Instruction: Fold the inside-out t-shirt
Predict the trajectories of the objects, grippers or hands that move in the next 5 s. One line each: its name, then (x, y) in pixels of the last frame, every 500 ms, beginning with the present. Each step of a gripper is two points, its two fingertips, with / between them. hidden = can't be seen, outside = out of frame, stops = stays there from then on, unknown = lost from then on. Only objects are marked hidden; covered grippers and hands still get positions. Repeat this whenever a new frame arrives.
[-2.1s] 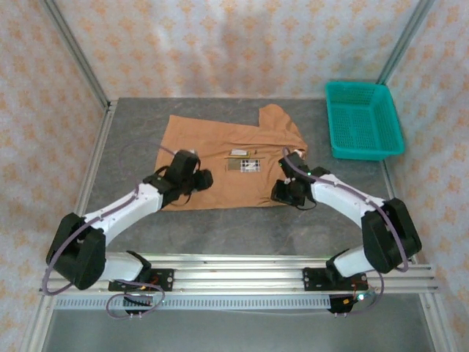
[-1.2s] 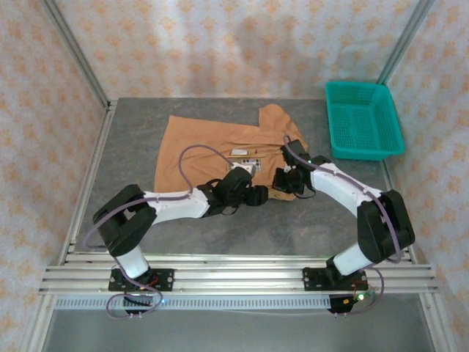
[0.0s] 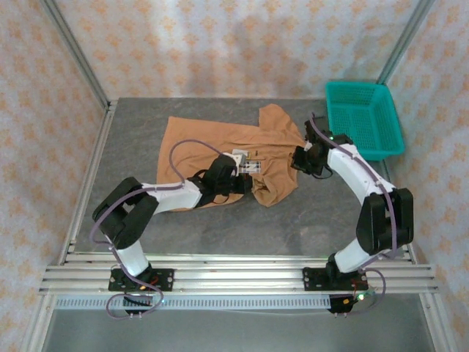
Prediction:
robot's right gripper: (294, 167)/(298, 168) (265, 196)/(274, 202) (278, 183)/(279, 183) (290, 186)/(290, 187) (277, 188)/(280, 190) (265, 190)/(273, 194) (266, 191)/(266, 192) (268, 182)/(268, 182) (264, 189)/(273, 198) (265, 207)/(271, 210) (259, 202)/(266, 208)

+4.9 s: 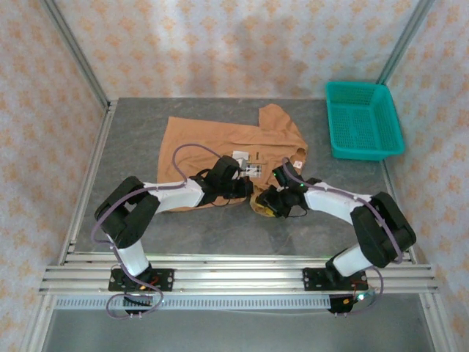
robot's left gripper: (253, 189)/(253, 189) (252, 189)/(253, 189) (251, 190)/(252, 190) (256, 167)/(257, 167) (244, 179)/(245, 179) (234, 182)/(241, 180) (235, 201)/(245, 202) (236, 205)/(245, 206) (239, 202)/(246, 202) (246, 193)/(246, 193) (237, 189)/(238, 189)
robot's right gripper: (259, 204)/(267, 210) (260, 198)/(266, 205) (257, 205)/(258, 206) (268, 187)/(269, 188) (267, 198)/(273, 204) (261, 200)/(261, 200) (263, 199)/(265, 200) (264, 196)/(268, 198) (263, 197)/(267, 199) (264, 197)/(269, 200) (270, 189)/(274, 192)

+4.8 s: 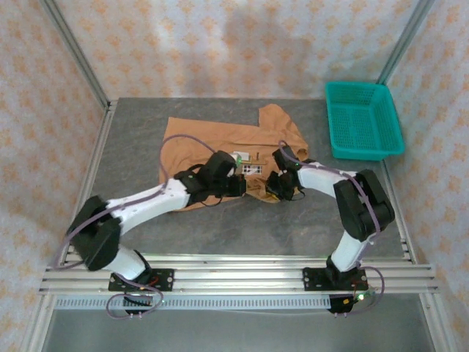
robot's left gripper: (244, 186)/(245, 186) (219, 204)/(228, 204) (207, 198)/(217, 196) (183, 189)/(189, 184) (175, 186)/(180, 181) (163, 186)/(170, 181) (165, 193)/(172, 187) (160, 191)/(166, 186) (158, 215)/(166, 209) (160, 215)/(161, 215) (162, 197)/(162, 197)
robot's right gripper: (269, 192)/(273, 195) (283, 188)/(288, 191) (282, 187)/(289, 190) (283, 198)/(284, 198) (325, 194)/(328, 197) (303, 193)/(315, 200) (273, 191)/(282, 197) (285, 168)/(293, 175) (280, 162)/(290, 168) (267, 194)/(278, 199) (263, 204)/(263, 204)

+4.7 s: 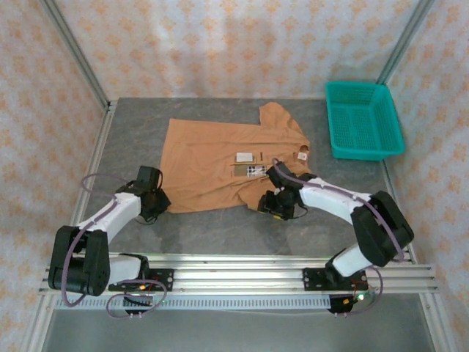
orange t-shirt: (234, 163) (233, 158) (233, 153) (234, 153) (234, 153) (234, 160) (235, 167) (236, 168) (236, 168) (236, 168) (243, 153)
robot's left gripper: (161, 209)/(161, 208) (162, 196)/(162, 196) (165, 195)/(166, 195) (166, 195)/(166, 195) (164, 195)/(165, 195) (162, 192)/(162, 192) (157, 193)/(158, 192) (157, 194)/(158, 193) (158, 194)/(158, 193) (158, 194)/(159, 193) (155, 170)/(155, 170)
robot's right gripper: (262, 210)/(275, 215) (261, 190)/(261, 190) (272, 164)/(273, 164) (273, 163)/(283, 166) (262, 163)/(270, 164) (275, 136)/(275, 136) (284, 195)/(294, 198) (286, 210)/(297, 214) (284, 214)/(293, 219) (281, 217)/(286, 220) (294, 162)/(295, 163)

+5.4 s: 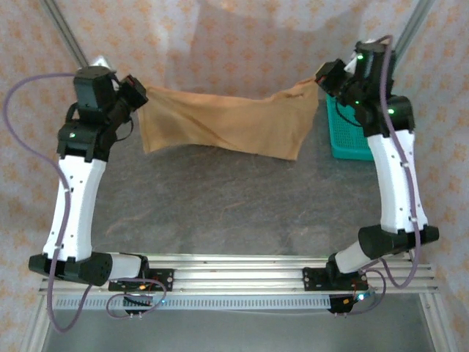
orange t-shirt: (232, 121) (195, 134) (240, 188) (236, 149) (235, 90) (224, 145) (226, 171) stops
robot's left gripper: (137, 86)/(138, 85) (57, 97)/(58, 96) (98, 89)/(99, 88) (149, 75)/(150, 74) (131, 59)/(131, 59) (160, 200)/(160, 200) (158, 202)/(158, 202) (149, 209)/(149, 209) (135, 219)/(140, 211) (146, 186)/(151, 182) (167, 154)/(169, 153)
robot's right gripper: (320, 72)/(320, 72) (376, 79)/(377, 79) (369, 61)/(370, 61) (316, 45)/(316, 46) (321, 41)/(322, 42) (290, 185)/(290, 186) (290, 190)/(290, 191) (291, 207)/(291, 207) (291, 218)/(296, 224) (288, 192)/(296, 199) (263, 142)/(268, 148)

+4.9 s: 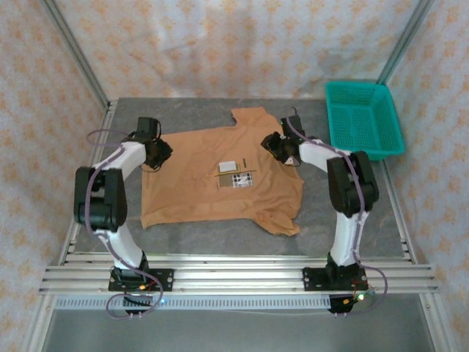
orange t-shirt: (225, 173) (230, 163) (232, 158) stops
robot's left gripper: (164, 158)/(166, 156) (176, 138)/(177, 137) (177, 130)/(180, 128) (179, 159)/(182, 157) (177, 182)/(179, 181) (169, 183)/(170, 182) (156, 181)/(159, 179) (152, 212)/(156, 208) (155, 213)/(156, 212) (155, 209)/(156, 209) (154, 208)/(155, 208)
robot's right gripper: (264, 145)/(269, 151) (266, 125)/(270, 130) (269, 110)/(275, 116) (257, 176)/(263, 178) (263, 208)/(272, 210) (255, 213)/(267, 215) (276, 201)/(285, 204) (293, 214)/(302, 218) (291, 224)/(300, 228) (289, 226)/(294, 229) (289, 224)/(295, 227)

